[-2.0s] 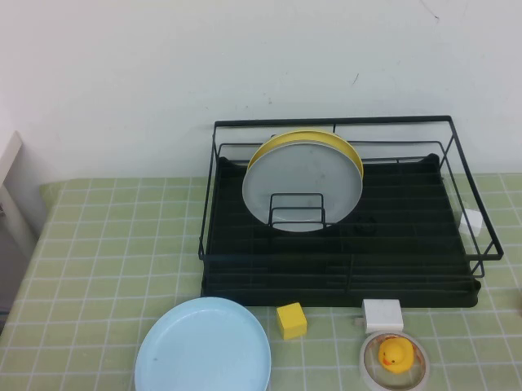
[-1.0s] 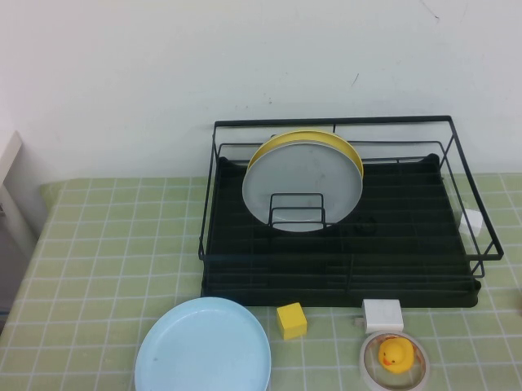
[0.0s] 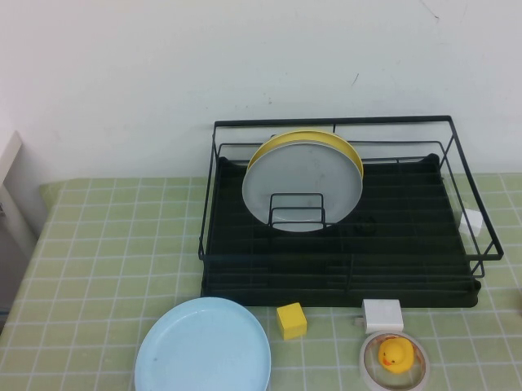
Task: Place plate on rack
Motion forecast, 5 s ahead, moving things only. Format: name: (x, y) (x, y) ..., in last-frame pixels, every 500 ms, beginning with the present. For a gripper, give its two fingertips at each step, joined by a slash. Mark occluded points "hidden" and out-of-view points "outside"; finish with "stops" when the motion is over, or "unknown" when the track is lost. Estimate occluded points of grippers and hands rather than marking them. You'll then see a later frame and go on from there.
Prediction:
light blue plate: (203, 360) (203, 360) (203, 360) (208, 363) (213, 367) (229, 369) (287, 357) (335, 337) (356, 327) (373, 335) (372, 327)
robot's left gripper: outside outside (94, 301)/(116, 298) (127, 298)/(155, 301) (158, 316)/(181, 322) (184, 331)/(186, 331) (235, 330)/(235, 330) (265, 251)/(266, 252) (281, 263)/(282, 264) (284, 261)/(286, 262) (289, 260)/(291, 261)
robot's right gripper: outside outside outside outside outside outside outside outside (501, 281)/outside (434, 330)/(445, 305) (407, 312)/(411, 305)

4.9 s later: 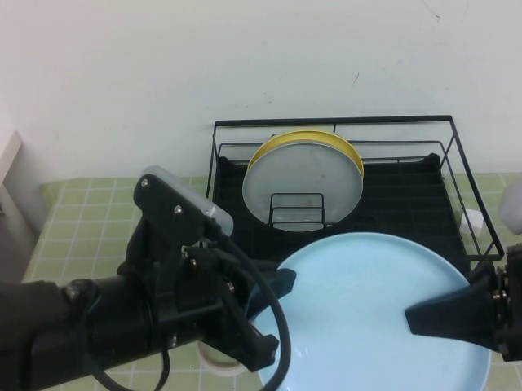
light blue plate: (372, 335) (374, 297) (364, 196) (311, 116) (307, 131) (304, 146) (307, 156) (311, 164) (294, 200) stops
robot's left gripper: (290, 262)/(291, 263) (252, 233)/(296, 254) (89, 186)/(91, 186) outside (24, 356)/(24, 356) (27, 358)/(27, 358) (16, 352)/(16, 352) (16, 352)/(16, 352) (26, 358)/(26, 358) outside outside
robot's right gripper: (411, 320)/(414, 314) (407, 279)/(411, 269) (394, 176)/(398, 164) (337, 98)/(340, 89) (321, 148)/(322, 140) (323, 135)/(324, 126) (325, 135)/(327, 127) (330, 148)/(331, 140) (316, 146)/(324, 122) (354, 21)/(356, 18) (454, 32)/(455, 31)

